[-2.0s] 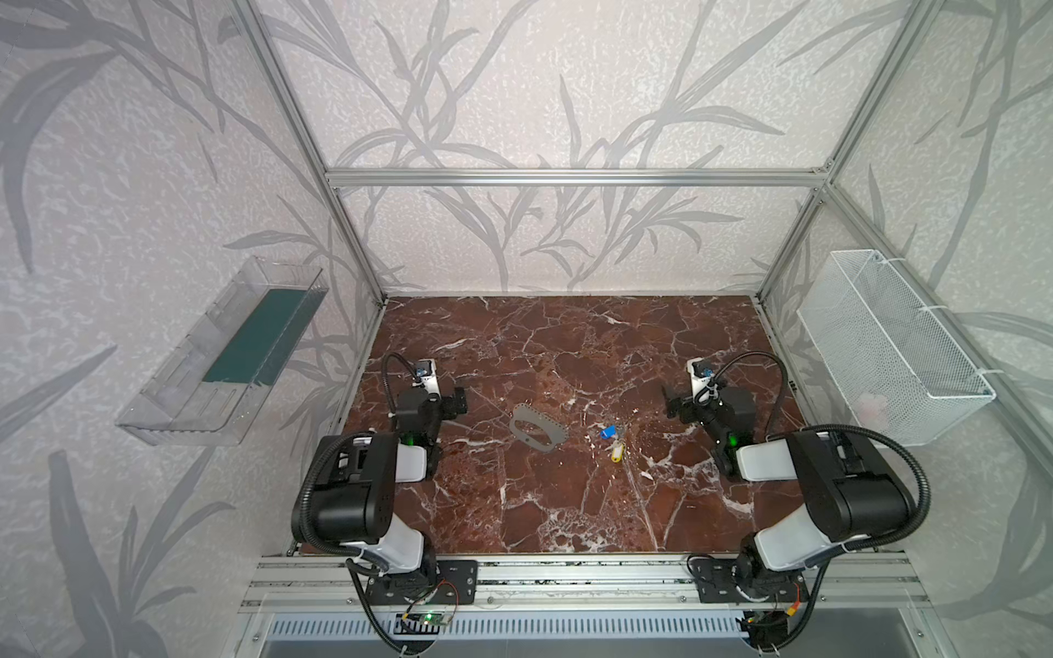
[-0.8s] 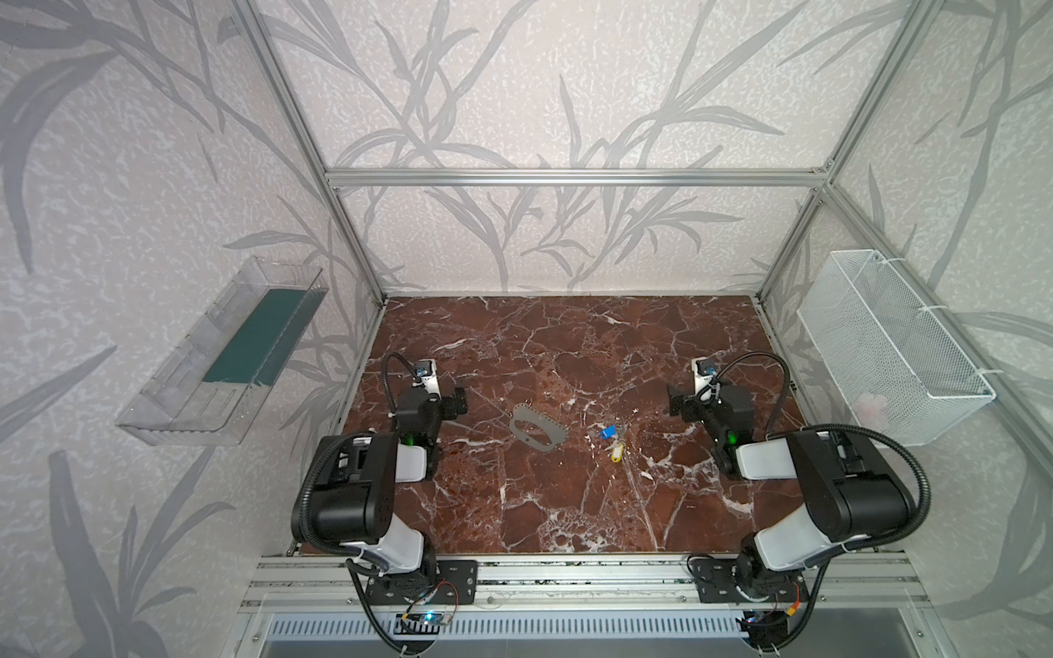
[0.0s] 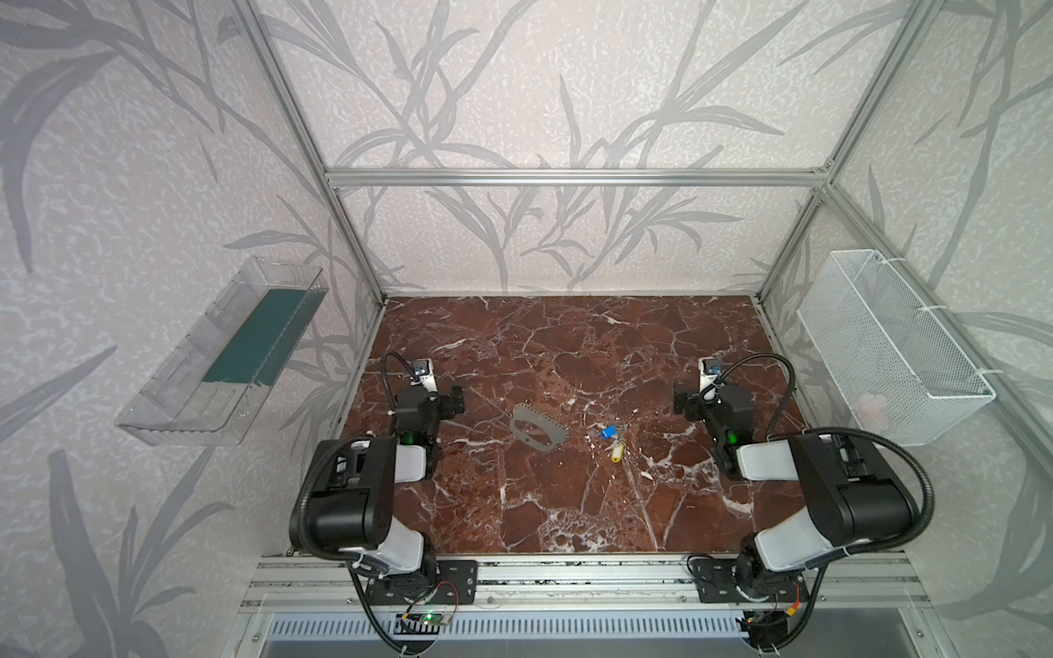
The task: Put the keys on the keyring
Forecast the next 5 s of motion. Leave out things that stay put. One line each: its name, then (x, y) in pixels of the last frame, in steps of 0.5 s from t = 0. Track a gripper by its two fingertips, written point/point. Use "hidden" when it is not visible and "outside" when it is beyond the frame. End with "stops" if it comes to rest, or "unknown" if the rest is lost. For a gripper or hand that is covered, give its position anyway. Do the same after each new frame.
left gripper: (457, 387)/(459, 408) (460, 333)/(469, 358) (514, 404)/(515, 430) (539, 412)/(536, 434) (554, 415)/(543, 436) (558, 412)/(545, 432) (558, 410)/(546, 430) (559, 407)/(548, 427) (559, 405)/(548, 425) (557, 407)/(546, 426) (553, 416)/(546, 429)
right gripper: (675, 385)/(675, 411) (674, 349)/(678, 378) (646, 393)/(658, 422) (647, 399)/(657, 428) (652, 400)/(662, 430) stops

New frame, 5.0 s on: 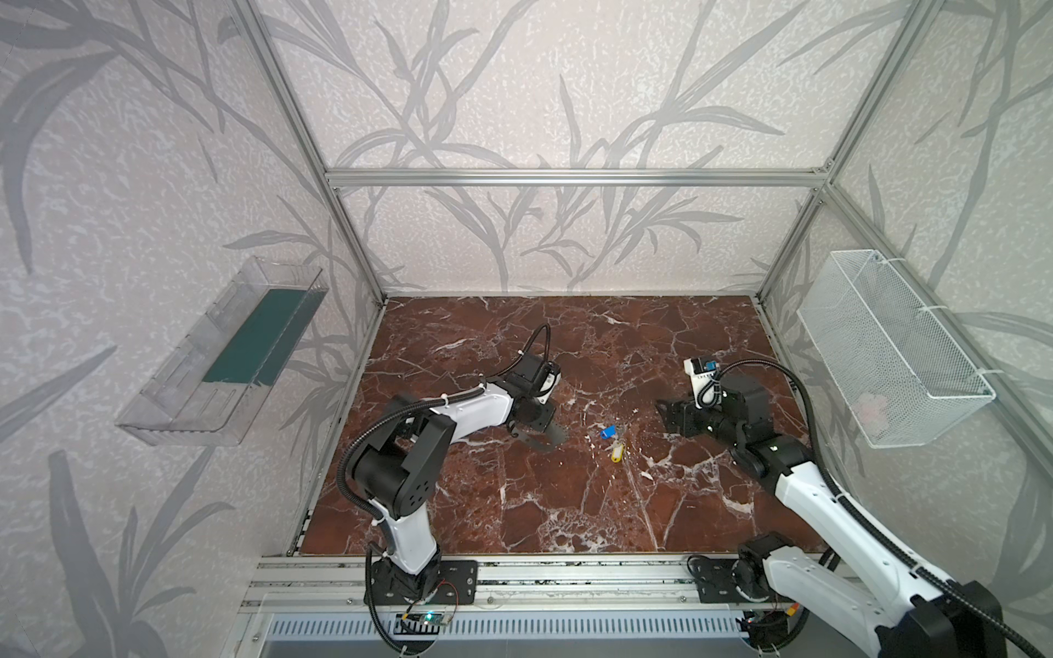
metal keyring plate: (538, 428) (538, 428) (538, 428) (538, 428) (538, 428) (538, 428) (538, 428) (533, 418) (517, 434) stops
left gripper: (553, 416)/(546, 429) (551, 420)/(546, 429) (551, 423)/(548, 428) (551, 423)/(548, 428) (551, 423)/(548, 428) (550, 424)/(546, 429) (550, 426)/(546, 431) (546, 415)/(543, 419) (532, 432)/(529, 437) stops
right gripper: (655, 401)/(665, 431) (655, 401)/(665, 431) (655, 401)/(665, 431) (655, 401)/(665, 431) (655, 401)/(665, 431) (655, 401)/(665, 431) (653, 403)/(665, 431) (630, 426)/(642, 449) (624, 444)/(630, 460) (620, 442)/(624, 454) (617, 439)/(620, 449)

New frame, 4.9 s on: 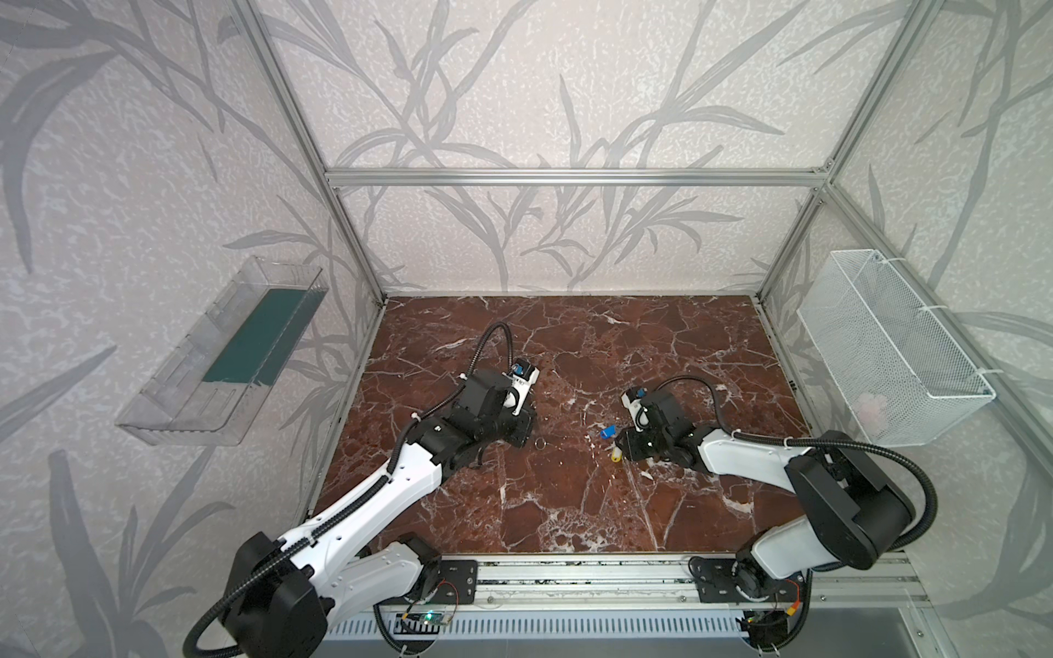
metal keyring plate: (515, 438) (517, 438) (519, 439) (521, 439) (525, 438) (530, 438) (536, 438) (548, 447) (555, 457) (559, 457) (564, 457)
yellow-capped key: (617, 451) (616, 451) (616, 451) (615, 449) (615, 442) (614, 434) (610, 423) (604, 433) (602, 431) (599, 434) hidden
left gripper: (530, 434)/(526, 439) (531, 435)/(528, 440) (532, 435)/(529, 440) (534, 436)/(530, 441) (537, 435)/(534, 440) (540, 435)/(537, 439) (550, 433)/(546, 438) (566, 438)/(563, 443) (571, 449)/(568, 454) (574, 449)/(571, 454) (583, 451)/(579, 456)
right gripper: (617, 439)/(620, 449) (618, 439)/(620, 447) (618, 439)/(620, 446) (619, 438)/(620, 443) (618, 430)/(620, 435) (617, 423)/(619, 427) (615, 413)/(617, 418) (607, 421)/(609, 426) (604, 421)/(605, 426) (601, 427)/(602, 432) (601, 432)/(602, 437)

